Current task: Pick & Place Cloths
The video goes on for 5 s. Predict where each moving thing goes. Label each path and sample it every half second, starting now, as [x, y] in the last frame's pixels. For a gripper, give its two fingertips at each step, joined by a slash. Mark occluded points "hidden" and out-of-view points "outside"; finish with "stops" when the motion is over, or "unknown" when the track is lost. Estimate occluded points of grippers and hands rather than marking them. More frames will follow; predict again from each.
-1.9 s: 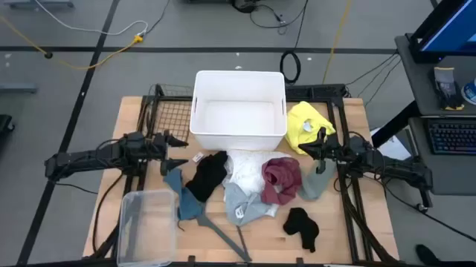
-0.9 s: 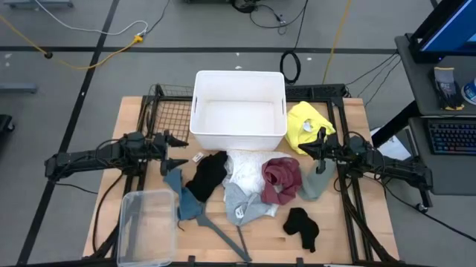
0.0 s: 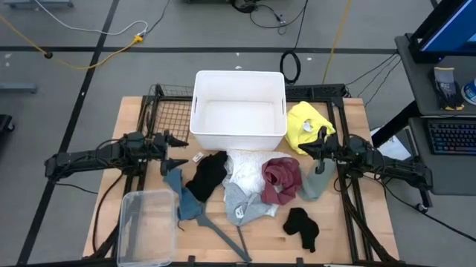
robot's right gripper: [297, 149]/[297, 149] [297, 149]/[297, 149] [298, 147]/[298, 147] [299, 146]/[299, 146] [299, 146]/[299, 146] [304, 145]/[304, 145] [313, 141]/[313, 141] [296, 152]/[296, 152] [303, 158]/[303, 158] [299, 181]/[299, 181] [293, 179]/[292, 173]

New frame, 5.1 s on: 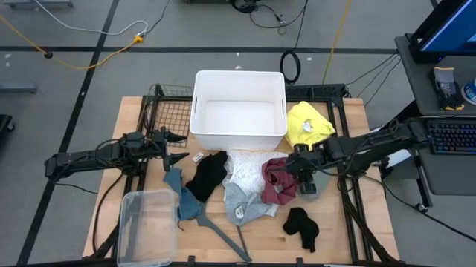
maroon cloth: [281, 180] [281, 180] [281, 180] [281, 180] [281, 181] [281, 183] [280, 182] [278, 184] [275, 187] [271, 188] [265, 182]
robot's left gripper: [187, 139]/[190, 154] [187, 139]/[190, 154] [187, 139]/[190, 154] [187, 139]/[190, 154] [187, 139]/[190, 154] [187, 138]/[190, 154] [187, 137]/[189, 152] [184, 128]/[183, 144] [172, 120]/[166, 134] [173, 123]/[164, 135] [183, 121]/[175, 136]
robot's right gripper: [294, 177]/[293, 170] [290, 178]/[289, 168] [289, 175]/[289, 166] [293, 169]/[293, 160] [295, 173]/[296, 164] [296, 170]/[296, 168] [290, 167]/[290, 167] [287, 172]/[287, 172] [283, 176]/[283, 176] [277, 178]/[277, 178] [269, 169]/[269, 169]

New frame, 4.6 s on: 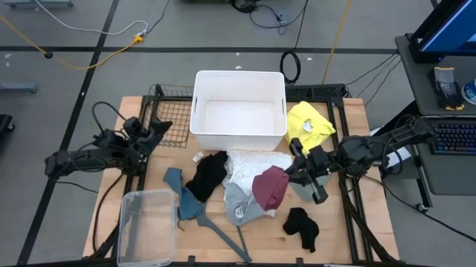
maroon cloth: [270, 188] [264, 181] [258, 174] [254, 165] [257, 169] [258, 170] [255, 174] [250, 182] [234, 180] [215, 167] [194, 150]
robot's left gripper: [173, 123]/[164, 136] [188, 121]/[181, 137] [218, 135]/[210, 154] [243, 149]/[235, 171] [264, 157]/[258, 179] [270, 159]/[265, 178] [267, 171]/[267, 171] [263, 182]/[263, 182] [249, 180]/[249, 180] [227, 161]/[227, 161] [208, 142]/[208, 142]
robot's right gripper: [276, 178]/[276, 178] [267, 167]/[267, 167] [264, 160]/[264, 160] [259, 155]/[259, 155] [258, 155]/[258, 155] [257, 154]/[257, 154] [255, 156]/[255, 156] [261, 174]/[258, 169] [267, 195]/[264, 189] [267, 194]/[264, 190] [268, 188]/[266, 183]

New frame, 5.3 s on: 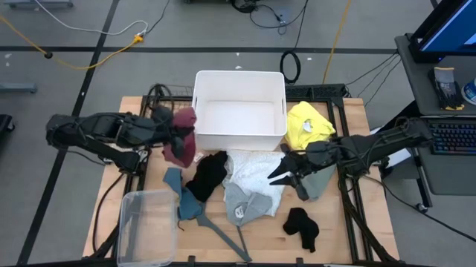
maroon cloth: [180, 138] [164, 117] [151, 102] [147, 96] [151, 97] [158, 101] [160, 107] [161, 117] [162, 120] stops
robot's left gripper: [194, 126]/[194, 126] [175, 103]/[175, 103] [154, 81]/[154, 81] [149, 75]/[149, 75] [158, 77]/[158, 77] [166, 81]/[166, 81] [165, 90]/[165, 90] [167, 106]/[167, 106] [169, 108]/[169, 108] stops

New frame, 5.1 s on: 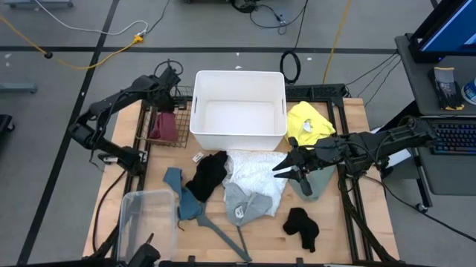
maroon cloth: [164, 122] [167, 124] [170, 125] [172, 127] stops
robot's left gripper: [170, 111]/[170, 111] [171, 111]/[171, 111] [173, 112]/[173, 112] [177, 120]/[177, 120] [177, 118]/[177, 118] [174, 118]/[179, 117] [170, 115]/[178, 111] [169, 97]/[173, 95] [183, 90]/[183, 90] [194, 120]/[194, 120] [209, 153]/[209, 153]

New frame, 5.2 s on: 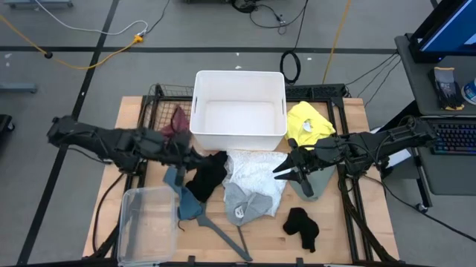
robot's left gripper: [212, 164]/[212, 164] [215, 182]/[215, 182] [213, 184]/[213, 184] [222, 190]/[222, 190] [221, 195]/[221, 195] [217, 187]/[217, 187] [214, 184]/[214, 184] [213, 182]/[214, 185] stops
robot's right gripper: [274, 177]/[273, 172] [274, 177]/[273, 172] [274, 177]/[273, 172] [274, 177]/[273, 172] [275, 185]/[274, 180] [268, 191]/[266, 183] [256, 198]/[252, 183] [247, 203]/[242, 189] [240, 205]/[236, 190] [244, 198]/[242, 186] [246, 195]/[245, 194]

